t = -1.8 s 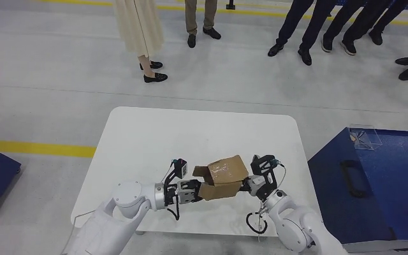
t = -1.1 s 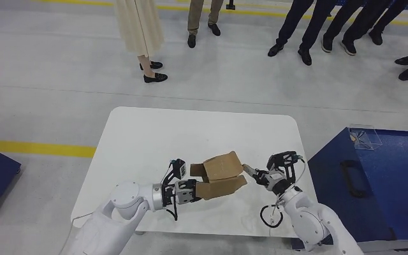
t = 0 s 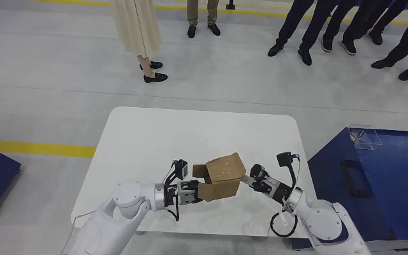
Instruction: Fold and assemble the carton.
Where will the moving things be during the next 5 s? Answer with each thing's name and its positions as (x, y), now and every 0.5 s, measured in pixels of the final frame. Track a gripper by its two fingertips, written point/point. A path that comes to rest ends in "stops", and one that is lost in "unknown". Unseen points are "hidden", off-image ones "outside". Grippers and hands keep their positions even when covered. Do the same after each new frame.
robot's right gripper: (238, 176)/(252, 169) (232, 178)/(249, 170) (230, 176)/(244, 169) (240, 167)/(250, 161) (236, 177)/(248, 176) (241, 172)/(249, 171) (238, 171)/(247, 168) (234, 173)/(244, 169) (238, 169)/(247, 166) (234, 174)/(243, 171) (242, 168)/(249, 166)

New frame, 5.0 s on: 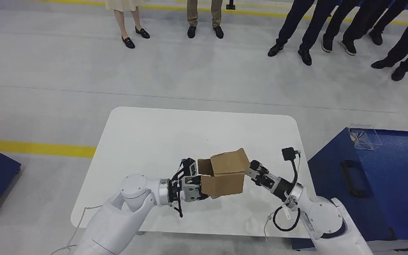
brown cardboard carton: (223, 175) (224, 168) (222, 168) (216, 178) (210, 189) stops
robot's left gripper: (225, 185)/(225, 185) (225, 184)/(225, 184) (230, 172)/(229, 171) (217, 187)/(217, 187) (217, 202)/(214, 195) (213, 208)/(206, 164) (206, 212)/(206, 167) (164, 208)/(184, 176) (166, 216)/(194, 187) (170, 215)/(197, 187) (179, 210)/(205, 184)
robot's right gripper: (242, 168)/(249, 166) (293, 148)/(288, 151) (293, 148)/(288, 151) (293, 148)/(288, 151) (293, 148)/(288, 151) (293, 148)/(288, 151) (293, 148)/(288, 151) (231, 177)/(260, 169) (217, 188)/(247, 176) (214, 187)/(243, 176) (215, 184)/(245, 174)

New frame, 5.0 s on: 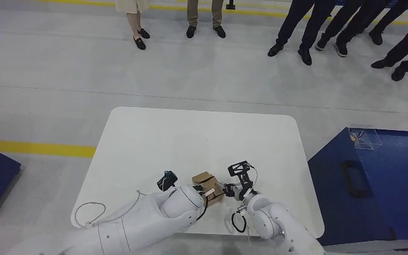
brown cardboard carton: (210, 189) (210, 188) (211, 189) (211, 185) (215, 181) (220, 177) (221, 175) stops
robot's left gripper: (179, 210)/(205, 184) (183, 200)/(208, 173) (176, 194)/(189, 159) (173, 199)/(187, 164) (176, 200)/(193, 167) (190, 195)/(200, 160) (201, 187)/(202, 153) (214, 187)/(200, 161) (211, 185)/(196, 160) (200, 178)/(184, 156) (201, 164)/(186, 145)
robot's right gripper: (215, 184)/(245, 174) (216, 175)/(246, 166) (208, 205)/(236, 184) (207, 198)/(238, 180) (231, 182)/(264, 172) (240, 173)/(273, 168) (240, 164)/(271, 159) (229, 157)/(264, 152) (223, 164)/(256, 157) (220, 167)/(252, 159) (219, 168)/(252, 160)

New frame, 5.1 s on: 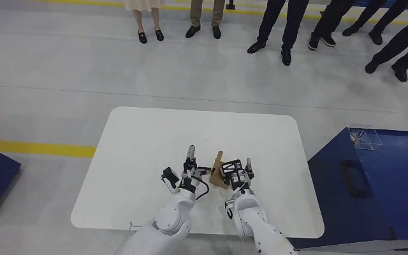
brown cardboard carton: (222, 173) (226, 175) (230, 176) (234, 177) stops
robot's left gripper: (206, 165)/(192, 145) (202, 161)/(189, 139) (215, 173)/(213, 148) (223, 184)/(225, 159) (219, 184)/(232, 165) (222, 184)/(230, 172) (224, 184)/(232, 174) (224, 186)/(232, 176) (225, 186)/(233, 176) (224, 186)/(232, 176) (223, 179)/(235, 167)
robot's right gripper: (220, 168)/(252, 160) (250, 162)/(285, 162) (248, 163)/(281, 163) (248, 163)/(281, 163) (248, 160)/(281, 159) (245, 166)/(277, 161) (242, 169)/(273, 163) (242, 169)/(273, 164) (242, 170)/(272, 164) (238, 173)/(267, 166) (242, 166)/(271, 163)

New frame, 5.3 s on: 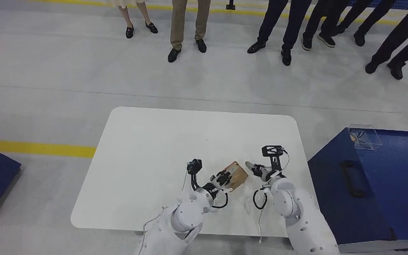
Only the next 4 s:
brown cardboard carton: (234, 177) (231, 177) (229, 180) (232, 180) (238, 180) (229, 186) stops
robot's left gripper: (219, 179)/(237, 164) (206, 169)/(236, 186) (209, 173)/(238, 193) (222, 175)/(236, 185) (228, 180)/(237, 177) (212, 188)/(225, 173) (212, 170)/(238, 180) (231, 180)/(231, 180) (230, 179)/(230, 179)
robot's right gripper: (246, 162)/(276, 162) (232, 161)/(260, 154) (231, 160)/(258, 153) (246, 159)/(273, 158) (256, 154)/(282, 159) (251, 155)/(277, 159) (244, 159)/(270, 162) stops

